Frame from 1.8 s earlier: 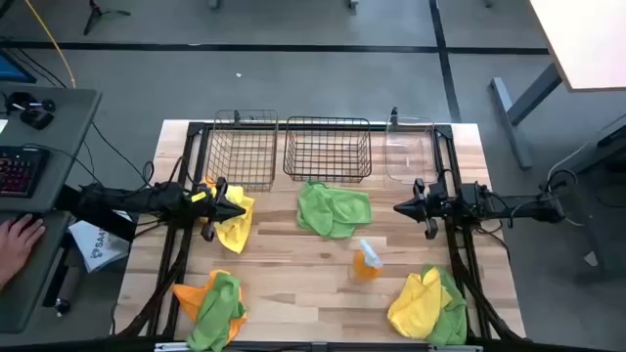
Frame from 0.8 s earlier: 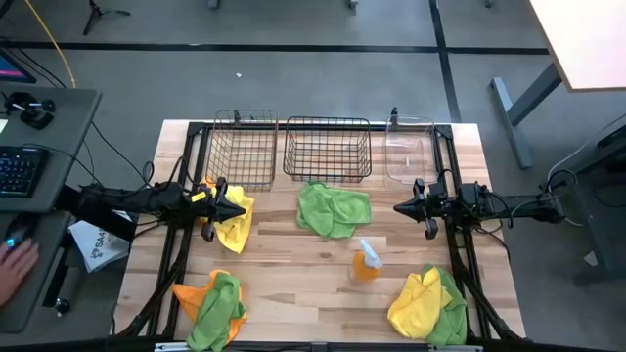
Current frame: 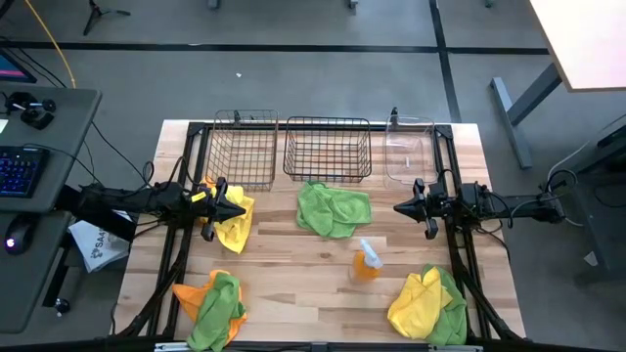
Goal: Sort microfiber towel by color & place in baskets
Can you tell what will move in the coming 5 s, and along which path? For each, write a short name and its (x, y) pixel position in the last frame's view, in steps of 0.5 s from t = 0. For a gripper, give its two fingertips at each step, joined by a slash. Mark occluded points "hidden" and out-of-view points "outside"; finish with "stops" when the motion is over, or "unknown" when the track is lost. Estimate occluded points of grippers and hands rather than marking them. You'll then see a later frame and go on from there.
yellow microfiber towel: (418, 305) (418, 305) (418, 305) (418, 305) (418, 305) (418, 305) (418, 305) (418, 305) (415, 279) (408, 214) (401, 149)
robot's right gripper: (394, 208)/(394, 208) (394, 208)/(394, 208) (394, 208)/(394, 208) (394, 208)/(394, 208) (405, 185)/(405, 185) (396, 223)/(395, 222) (423, 305)/(431, 297) (422, 306)/(434, 300) (425, 293)/(425, 292) (416, 244)/(416, 244) (413, 154)/(413, 154)

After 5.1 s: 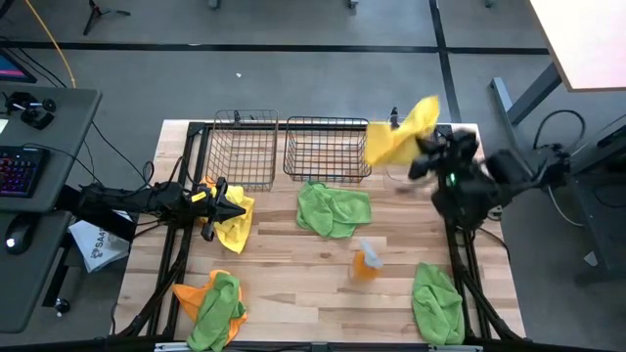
yellow microfiber towel: (399, 136) (402, 147) (405, 157) stops
green microfiber towel: (439, 305) (439, 305) (439, 305) (439, 305) (439, 305) (439, 305) (439, 305) (435, 296) (415, 251) (390, 159) (328, 131)
robot's right gripper: (418, 138)/(418, 138) (427, 143)/(427, 143) (424, 149)/(424, 149) (414, 154)/(423, 147) (402, 197)/(408, 189) (427, 268)/(432, 257) (440, 302)/(447, 287) (432, 308)/(439, 293) (425, 281)/(425, 281) (403, 157)/(403, 157) (339, 128)/(339, 128)

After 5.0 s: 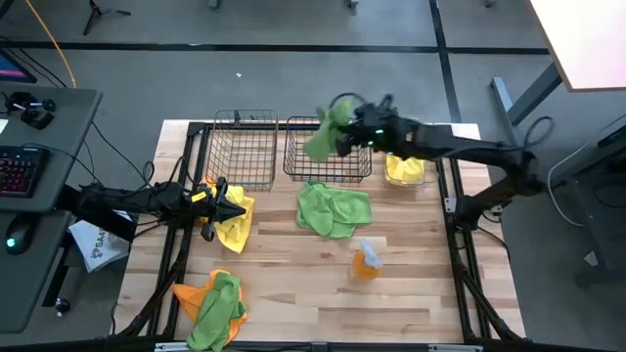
green microfiber towel: (328, 131) (322, 151) (317, 157) stops
green microfiber towel: (332, 209) (332, 209) (332, 209) (332, 209) (332, 209) (332, 209) (332, 209) (332, 211) (333, 212) (320, 183) (320, 140)
robot's left gripper: (246, 212)/(246, 212) (246, 212)/(246, 212) (246, 212)/(246, 212) (232, 173)/(232, 173) (280, 190)/(280, 190) (305, 209)/(307, 215) (322, 200)/(323, 213) (319, 203)/(319, 215) (307, 224)/(307, 225) (312, 178)/(313, 178) (311, 127)/(311, 127)
robot's right gripper: (339, 128)/(339, 128) (325, 147)/(330, 145) (330, 161)/(340, 155) (367, 221)/(376, 210) (401, 194)/(414, 185) (410, 215)/(420, 204) (407, 200)/(416, 189) (403, 197)/(412, 188) (398, 200)/(407, 192) (395, 198)/(404, 188) (396, 184)/(406, 174)

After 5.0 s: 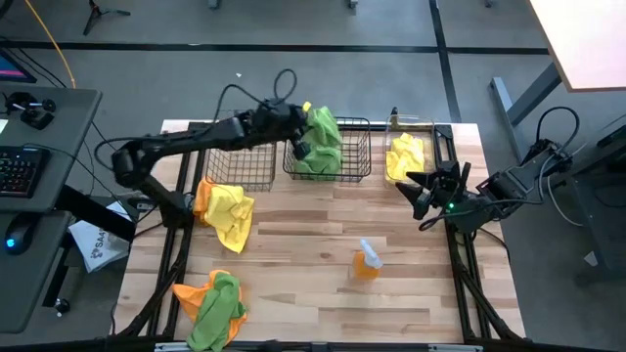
green microfiber towel: (320, 140) (323, 153) stops
yellow microfiber towel: (230, 215) (230, 215) (230, 215) (230, 215) (230, 216) (245, 215) (302, 180) (375, 136) (405, 133) (401, 125) (380, 129)
robot's left gripper: (311, 127)/(311, 127) (319, 147)/(320, 151) (283, 156)/(290, 168) (205, 197)/(217, 206) (211, 197)/(223, 205) (235, 205)/(236, 206) (295, 151)/(295, 152) (376, 100)/(376, 100) (408, 101)/(408, 101) (407, 96)/(407, 96) (378, 93)/(378, 93)
robot's right gripper: (396, 184)/(406, 174) (398, 178)/(408, 169) (396, 184)/(406, 175) (395, 187)/(404, 178) (395, 187)/(404, 178) (394, 187)/(403, 178) (396, 178)/(401, 166) (443, 140)/(443, 123) (443, 138)/(445, 121) (439, 128)/(453, 119) (429, 141)/(440, 126)

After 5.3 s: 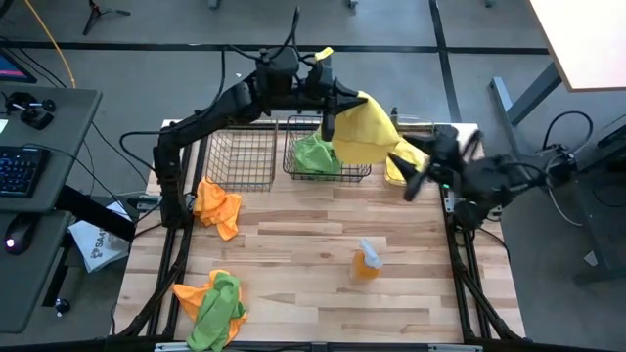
yellow microfiber towel: (364, 131) (343, 139) (337, 150) (333, 156) (370, 151) (400, 136) (410, 136) (408, 146) (407, 153) stops
robot's left gripper: (366, 100)/(366, 100) (358, 108)/(358, 108) (348, 113)/(348, 113) (350, 114)/(350, 116) (287, 125)/(288, 141) (279, 160)/(280, 175) (273, 181)/(274, 194) (255, 171)/(252, 184) (257, 174)/(254, 188) (236, 262)/(237, 274) (233, 272)/(230, 287)
robot's right gripper: (390, 153)/(404, 137) (353, 143)/(365, 126) (333, 157)/(339, 137) (327, 156)/(328, 154) (380, 143)/(380, 143) (414, 123)/(414, 123) (412, 141)/(412, 141) (405, 160)/(411, 156) (401, 148)/(415, 138) (378, 182)/(386, 170) (375, 181)/(383, 168)

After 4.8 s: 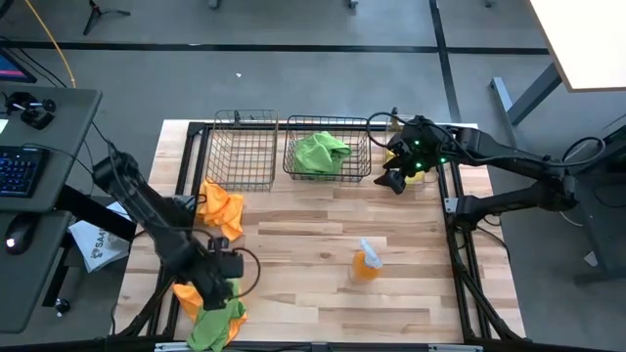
green microfiber towel: (217, 313) (217, 313) (217, 313) (217, 313) (231, 290) (268, 234) (305, 181) (327, 151) stops
orange microfiber towel: (212, 304) (212, 304) (212, 304) (212, 304) (218, 300) (221, 297) stops
robot's left gripper: (232, 269)/(232, 284) (238, 273)/(233, 287) (237, 284)/(236, 287) (237, 279)/(232, 291) (231, 271)/(231, 272) (276, 165)/(276, 165) (320, 104)/(320, 104) (321, 143)/(322, 145) (290, 153)/(294, 168) (220, 206)/(227, 220) (220, 203)/(230, 213)
robot's right gripper: (375, 181)/(383, 168) (375, 181)/(383, 168) (375, 181)/(383, 168) (375, 181)/(383, 168) (375, 181)/(383, 167) (366, 172)/(374, 159) (380, 132)/(386, 121) (380, 131)/(387, 120) (378, 133)/(385, 122) stops

